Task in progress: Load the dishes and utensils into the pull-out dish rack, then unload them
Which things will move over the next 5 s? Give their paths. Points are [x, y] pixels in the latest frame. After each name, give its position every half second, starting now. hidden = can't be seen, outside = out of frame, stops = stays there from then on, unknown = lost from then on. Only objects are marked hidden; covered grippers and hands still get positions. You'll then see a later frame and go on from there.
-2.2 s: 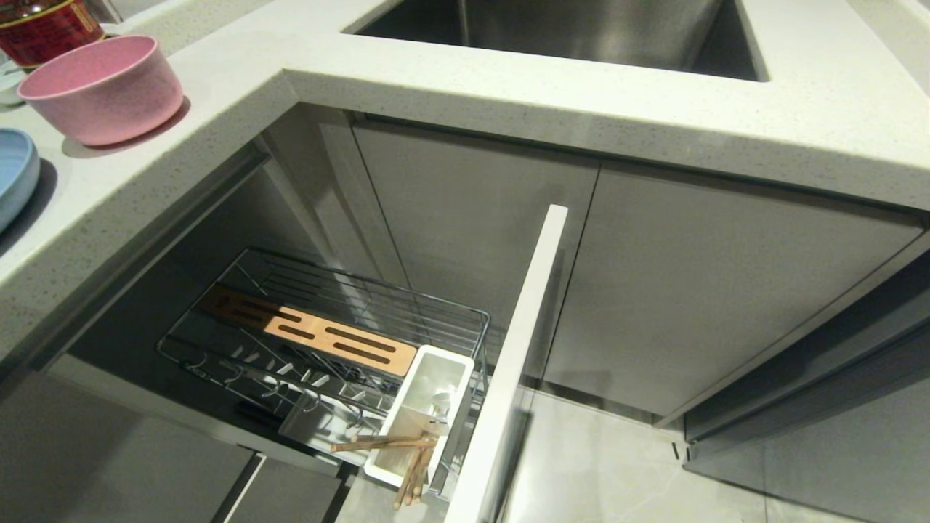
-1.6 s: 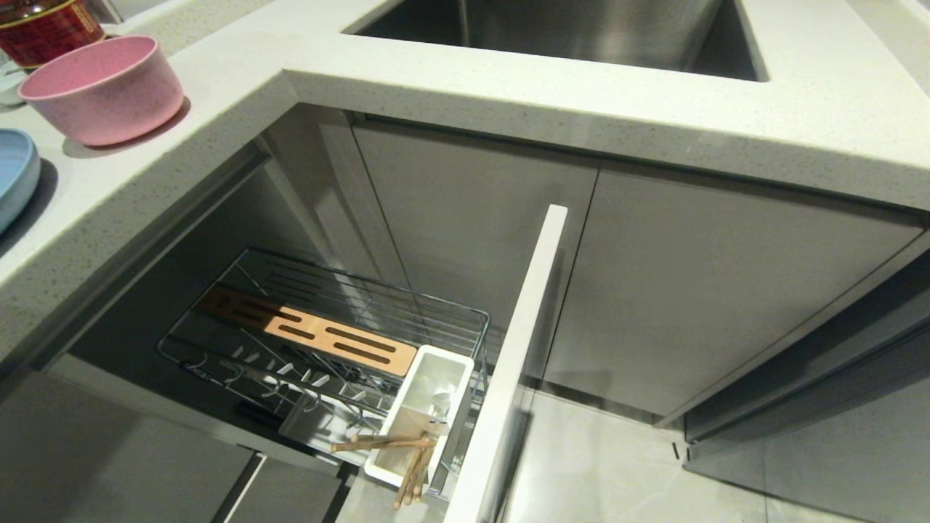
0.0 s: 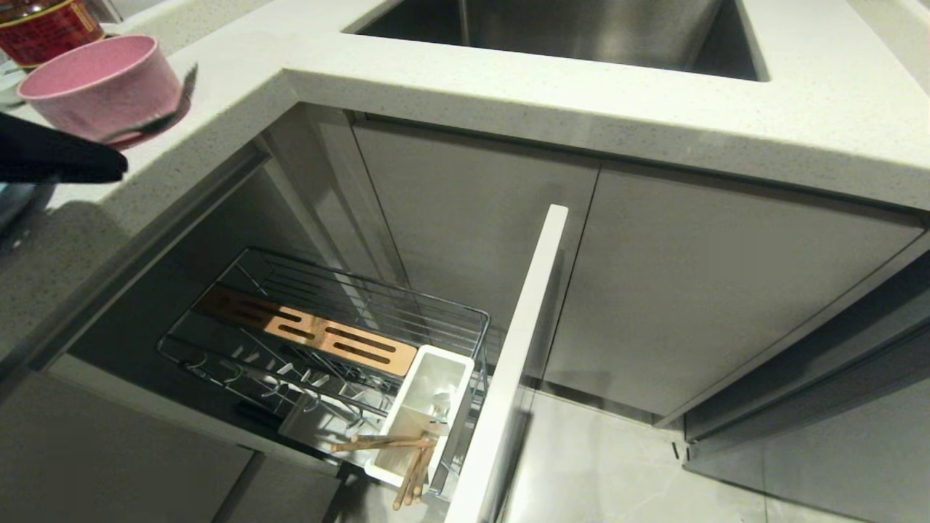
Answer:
metal fork: [51, 171] [221, 316] [305, 391] [369, 394] [395, 401] [409, 409] [412, 410] [418, 408] stops
robot's left gripper: [81, 163] [248, 303] [331, 376] [377, 391] [400, 398] [415, 406] [415, 409] [416, 404] [402, 382] [345, 323] [182, 176]

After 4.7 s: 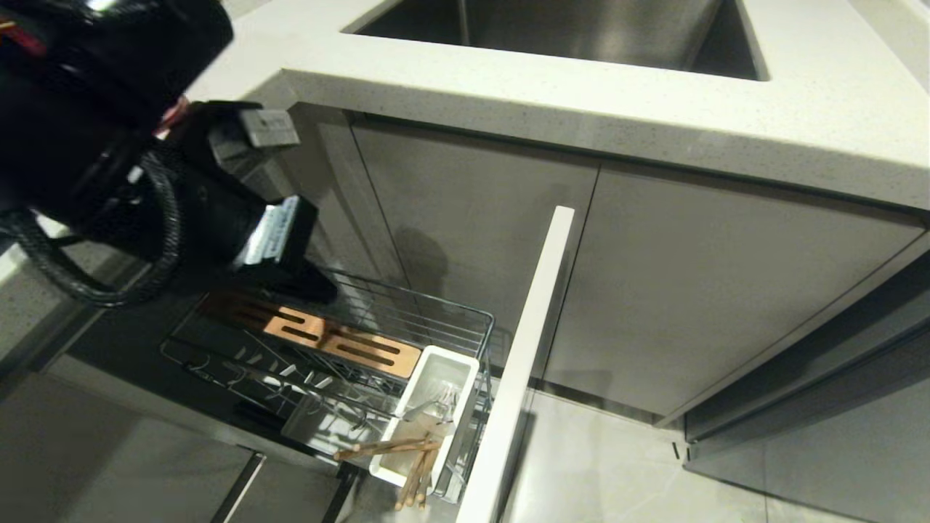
pink bowl: [103, 90] [103, 90] [103, 90] [103, 90] [103, 90] [97, 84] [98, 79] [108, 79] [118, 80] [184, 131] [271, 200]
robot's left gripper: [312, 291] [81, 100] outside [86, 33] [159, 76] [163, 83] [138, 36] outside outside [200, 105] [281, 187]

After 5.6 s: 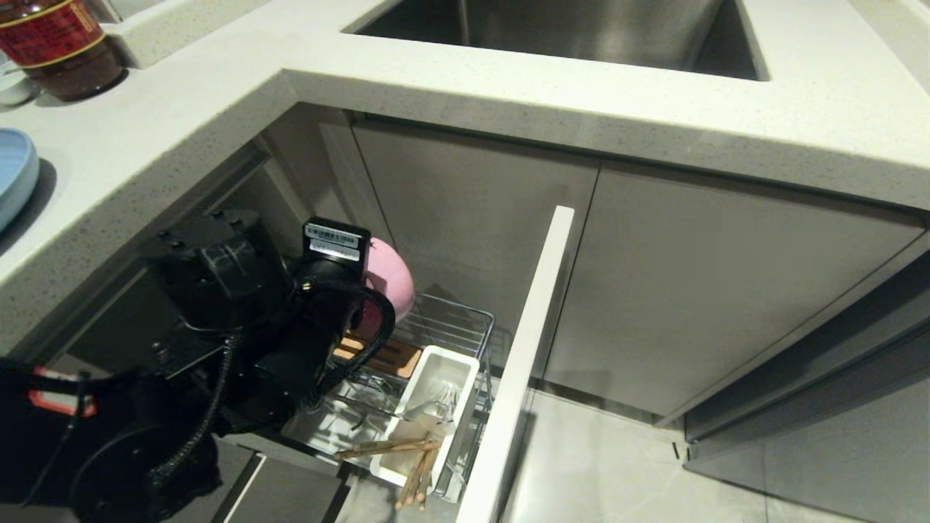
robot's left gripper: [358, 248] [371, 254] [371, 258] [370, 268] [369, 273] [369, 281] [348, 297] [290, 239] [26, 32] outside outside

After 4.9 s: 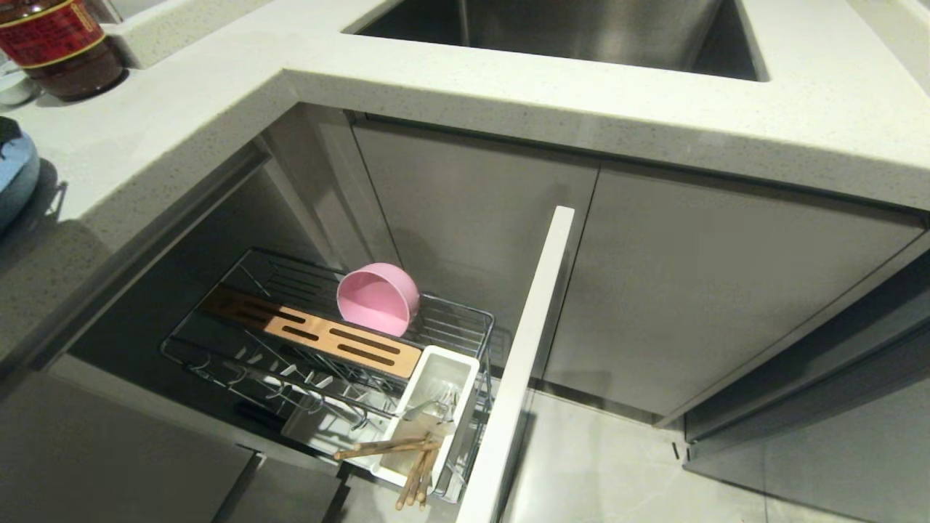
blue plate: [3, 177] [3, 177] [3, 177] [1, 145] [0, 116] hidden hidden [262, 87] [297, 176] [326, 277] [314, 306]
robot's left gripper: outside [12, 160] [26, 167] [28, 171] outside outside outside outside [272, 104] [262, 187] [247, 230]

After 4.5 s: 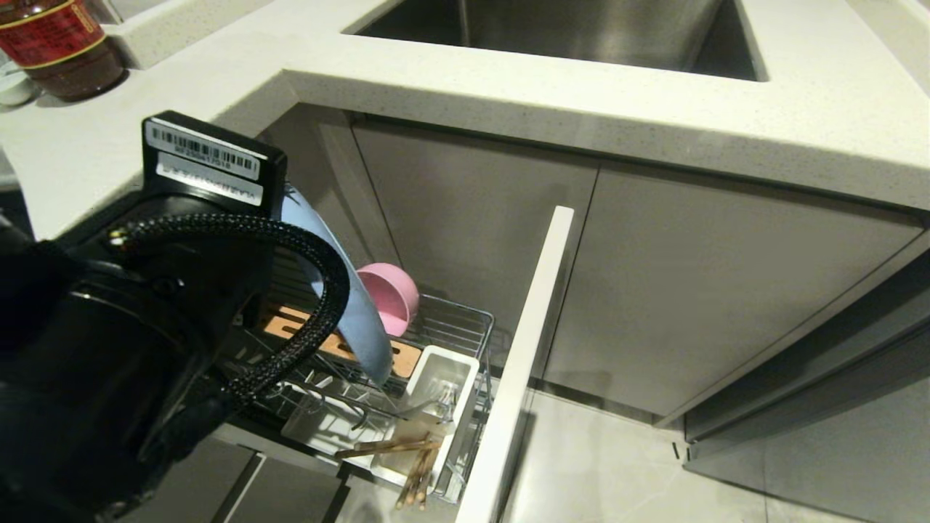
blue plate: [328, 283] [313, 308] [320, 341] [311, 377] [302, 379] [298, 344] [307, 355] [306, 364] [304, 369] [305, 361] [304, 353]
robot's left gripper: [260, 189] [248, 233] [267, 270] [275, 303] [276, 302] [237, 266] [240, 291] [246, 296] [253, 306] [235, 284] [234, 295]

